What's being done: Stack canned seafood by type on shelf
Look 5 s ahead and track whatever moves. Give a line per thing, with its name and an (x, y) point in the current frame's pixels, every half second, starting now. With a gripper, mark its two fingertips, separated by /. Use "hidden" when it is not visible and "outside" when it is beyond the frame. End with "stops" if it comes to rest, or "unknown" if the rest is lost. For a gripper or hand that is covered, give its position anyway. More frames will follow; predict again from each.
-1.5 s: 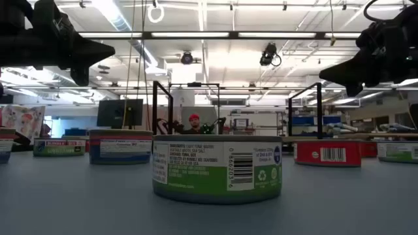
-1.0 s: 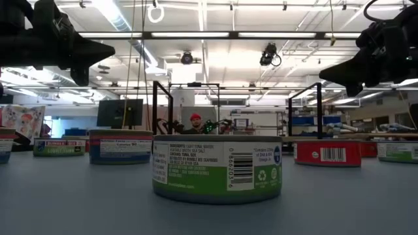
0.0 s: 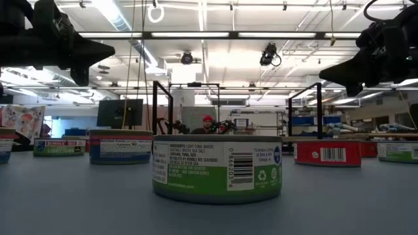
green tuna can: (406, 151) (406, 151) (406, 151) (406, 151) (406, 151) (406, 151) (406, 151) (406, 151) (406, 151) (405, 152) (397, 152)
robot's right gripper: (320, 75)/(318, 77) (320, 75)/(318, 77) (320, 75)/(318, 77) (319, 71)/(318, 73) (320, 40)/(319, 42) (314, 51)/(313, 51) (300, 58)/(300, 58) (321, 66)/(321, 66) (395, 120)/(395, 121) (409, 147)/(409, 147) (345, 106)/(344, 106)

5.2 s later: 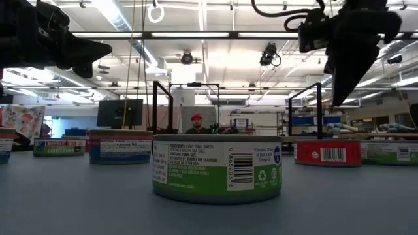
green tuna can: (394, 153) (394, 153) (394, 153) (394, 153) (394, 153) (394, 153) (394, 153) (393, 153) (393, 153) (384, 148) (370, 140)
robot's left gripper: (111, 50)/(110, 49) (111, 50)/(110, 49) (111, 55)/(110, 54) (111, 43)/(110, 43) (110, 43)/(109, 42) (109, 32)/(108, 32) stops
robot's right gripper: (336, 106)/(335, 106) (279, 86)/(279, 86) (281, 88)/(281, 88) (341, 100)/(338, 103) (374, 107)/(364, 110) outside/(403, 127) (416, 135)/(397, 132) outside/(403, 151) (411, 150)/(409, 150) (401, 136)/(400, 136) (375, 117)/(375, 117)

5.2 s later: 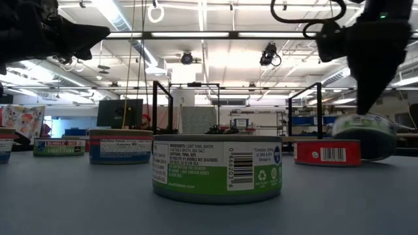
green tuna can: (364, 137) (363, 136) (362, 134) (361, 133) (371, 140) (381, 147) (391, 154) (390, 155) (388, 156) (388, 154) (389, 141)
red seafood can: (327, 153) (325, 153) (323, 153) (321, 153) (322, 153) (322, 152) (322, 152) (315, 152) (307, 152) (301, 152) (301, 152)
robot's right gripper: (360, 114)/(360, 114) (318, 92)/(319, 92) (309, 81)/(309, 81) (318, 85)/(319, 87) (359, 80)/(358, 94) outside/(403, 141) (415, 149)/(396, 147) (411, 117)/(397, 120) (417, 152)/(416, 152) (402, 152)/(402, 152) (402, 152)/(402, 152)

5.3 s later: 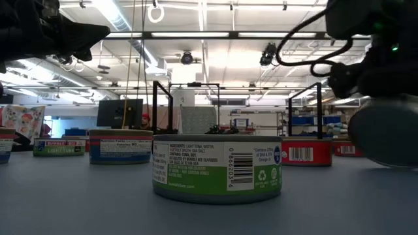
green tuna can: (389, 133) (377, 157) (375, 160) (375, 157) (365, 155) (349, 155) (335, 154) (332, 154) (330, 154) (328, 154) (325, 154)
red seafood can: (301, 152) (301, 152) (301, 152) (300, 152) (298, 152) (295, 151) (292, 151) (290, 151) stops
robot's left gripper: (109, 30)/(109, 30) (109, 30)/(109, 29) (110, 31)/(109, 31) (110, 32)/(109, 31) (119, 46)/(118, 45) (124, 56)/(123, 56) (125, 55)/(124, 55) (125, 55)/(124, 55) (126, 56)/(125, 55) (126, 57)/(125, 57) (133, 66)/(132, 66)
robot's right gripper: (412, 155)/(412, 155) (403, 151)/(403, 151) (360, 142)/(359, 143) (373, 143)/(373, 143) (412, 122)/(407, 121) (404, 155)/(403, 155) (353, 117)/(350, 118) (368, 146)/(352, 143) (349, 147)/(348, 146) (342, 104)/(342, 104) (355, 150)/(355, 150)

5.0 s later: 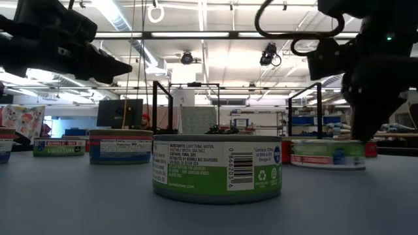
green tuna can: (328, 154) (289, 155) (288, 155) (283, 155) (265, 154) (260, 154) (259, 154) hidden hidden hidden hidden
red seafood can: (288, 151) hidden hidden hidden hidden hidden hidden hidden (265, 151) stops
robot's left gripper: (132, 67)/(131, 67) (155, 75)/(154, 74) (196, 102)/(195, 102) (221, 138)/(221, 139) (236, 133)/(235, 133) (237, 116)/(237, 116) (230, 120)/(230, 120) (230, 139)/(230, 139) (228, 136)/(228, 136) (222, 128)/(222, 128) (220, 133)/(220, 133)
robot's right gripper: (357, 149)/(357, 149) (329, 134)/(327, 135) (342, 131)/(341, 131) (318, 148)/(318, 148) (294, 141)/(294, 141) (306, 141)/(306, 142) (302, 169)/(302, 169) (273, 158)/(273, 157) (263, 127)/(263, 128) (269, 131)/(269, 131) (271, 155)/(271, 155)

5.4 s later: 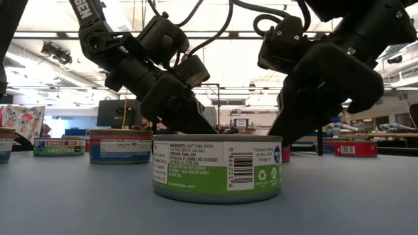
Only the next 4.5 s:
green tuna can: hidden hidden (228, 131) (229, 131) (235, 131) (237, 132) (237, 131) (237, 131) (244, 133) (251, 133)
robot's left gripper: (221, 141)/(221, 141) (218, 145)/(218, 145) (214, 149)/(214, 149) (213, 147)/(213, 147) (217, 143)/(217, 143) (218, 143)/(218, 143) (217, 144)/(217, 144) (196, 121)/(196, 120) (167, 103)/(167, 103) (169, 102)/(169, 101)
robot's right gripper: (260, 153)/(260, 153) (248, 116)/(248, 116) (236, 110)/(236, 110) (233, 110)/(234, 111) (237, 97)/(248, 110) (232, 92)/(252, 114) (229, 88)/(249, 112) (221, 79)/(247, 97) (226, 111)/(255, 115) (238, 125)/(257, 125)

